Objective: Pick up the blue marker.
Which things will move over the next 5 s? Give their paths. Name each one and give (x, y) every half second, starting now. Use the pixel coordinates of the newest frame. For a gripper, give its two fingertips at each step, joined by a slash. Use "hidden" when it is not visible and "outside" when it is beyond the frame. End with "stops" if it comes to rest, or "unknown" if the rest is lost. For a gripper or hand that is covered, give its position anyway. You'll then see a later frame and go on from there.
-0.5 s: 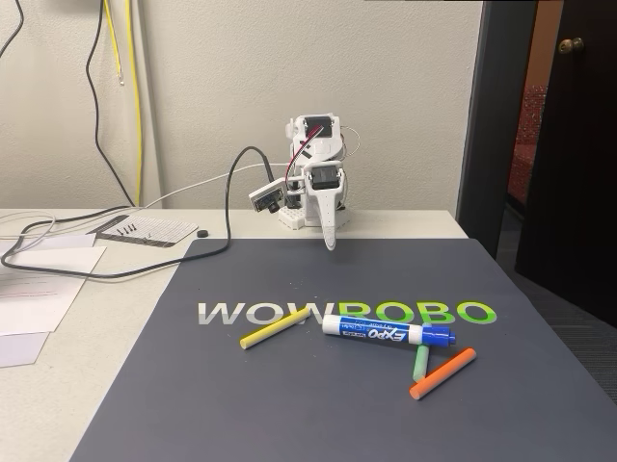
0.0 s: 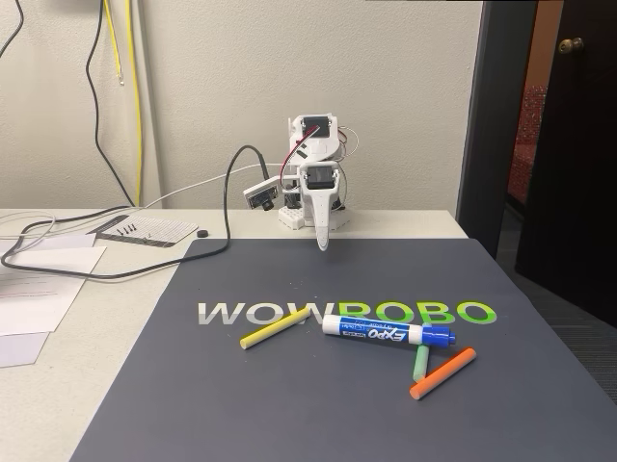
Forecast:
blue Expo marker: (389, 330) (389, 330) (389, 330) (389, 330) (389, 330) (389, 330) (389, 330) (389, 330) (389, 329) (390, 321) (389, 301)
gripper: (322, 250)/(322, 250) (322, 250)/(322, 250) (322, 250)/(322, 250) (322, 250)/(322, 250) (334, 199)/(334, 199) (360, 247)/(361, 249) (369, 302)/(374, 316) (370, 312)/(375, 330) (371, 319)/(378, 349) (375, 321)/(378, 333) (376, 319)/(376, 321)

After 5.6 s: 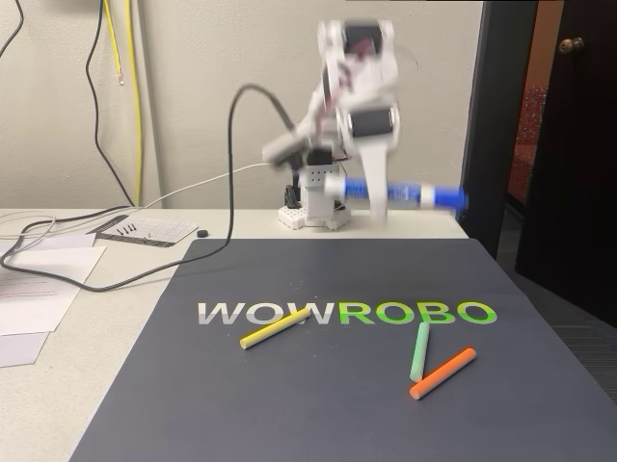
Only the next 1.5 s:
blue Expo marker: (396, 193) (368, 135) (341, 77) (324, 42)
gripper: (380, 236)/(380, 236) (321, 79)/(320, 76) (296, 55)/(296, 52) (308, 144)/(308, 142)

